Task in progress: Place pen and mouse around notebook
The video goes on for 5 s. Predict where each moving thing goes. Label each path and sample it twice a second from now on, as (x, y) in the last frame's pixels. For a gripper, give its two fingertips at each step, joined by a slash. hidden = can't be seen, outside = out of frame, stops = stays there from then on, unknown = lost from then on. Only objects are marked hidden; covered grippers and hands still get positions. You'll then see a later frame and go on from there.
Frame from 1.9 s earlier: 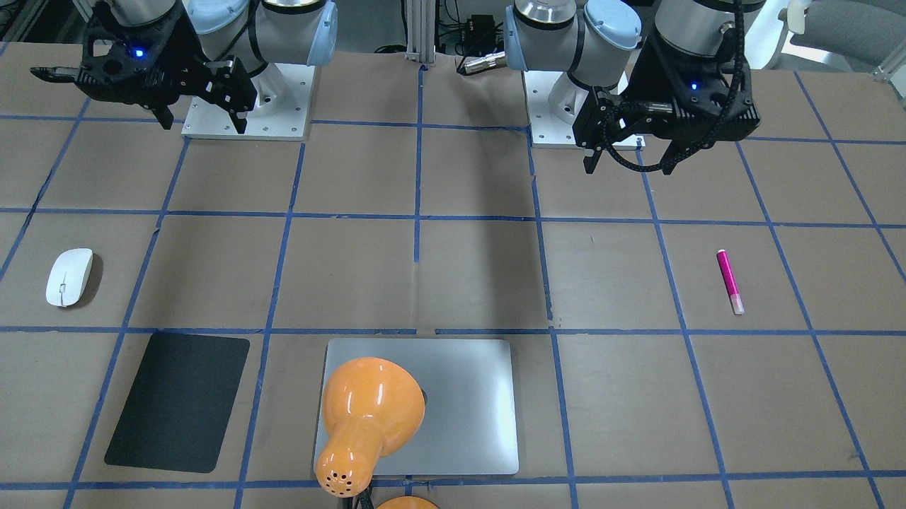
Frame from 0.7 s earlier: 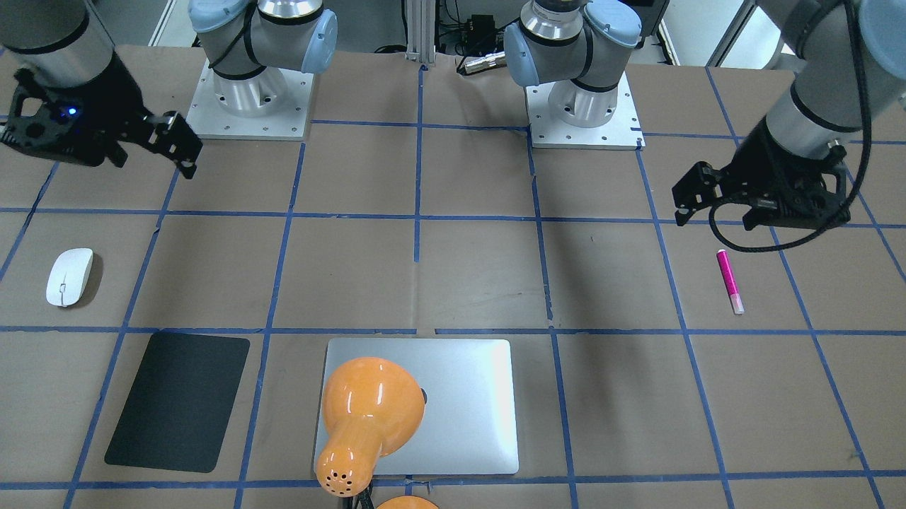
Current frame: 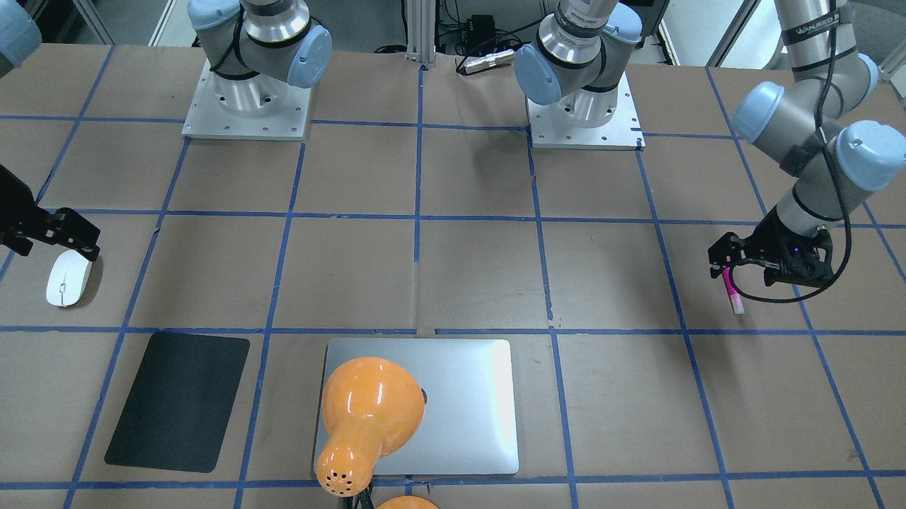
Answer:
pink pen: (729, 281) (729, 281) (732, 281) (736, 278) (738, 276) (735, 278) (732, 280) (725, 281) (715, 283) (622, 275) (529, 268)
robot's left gripper: (761, 283)/(712, 275) (743, 292)/(709, 288) (743, 292)/(722, 290) (735, 289)/(730, 289) (733, 288)/(728, 288) (733, 288)/(727, 287) (737, 289)/(722, 288) (733, 288)/(724, 288) (718, 291)/(710, 291) (643, 288)/(635, 291) (541, 271)/(535, 277)
robot's right gripper: (94, 256)/(32, 251) (70, 268)/(10, 269) (73, 279)/(18, 282) (92, 281)/(40, 284) (96, 279)/(45, 282) (96, 276)/(45, 278) (93, 277)/(46, 279) stops

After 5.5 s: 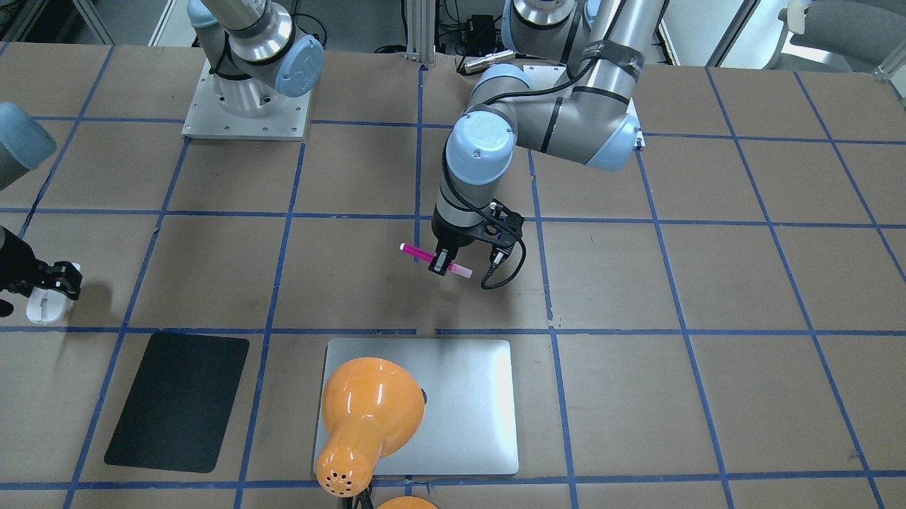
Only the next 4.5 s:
pink pen: (436, 260) (427, 259) (419, 258) stops
white computer mouse: (52, 293) (91, 329) (129, 366) (163, 393) (181, 404) stops
robot's left gripper: (447, 262)/(443, 269) (423, 256)/(421, 264) (438, 250)/(428, 280) (486, 250)/(450, 279) (532, 239)/(475, 244) (574, 196)/(509, 193) (608, 194)/(541, 193) (613, 192)/(545, 192) stops
robot's right gripper: (76, 294)/(40, 294) (113, 332)/(75, 330) (167, 383)/(130, 378) (202, 405)/(166, 400) (201, 407)/(165, 402) (204, 406)/(165, 401) (201, 394)/(144, 386) (196, 295)/(133, 287) (225, 196)/(158, 190) (237, 181)/(172, 175)

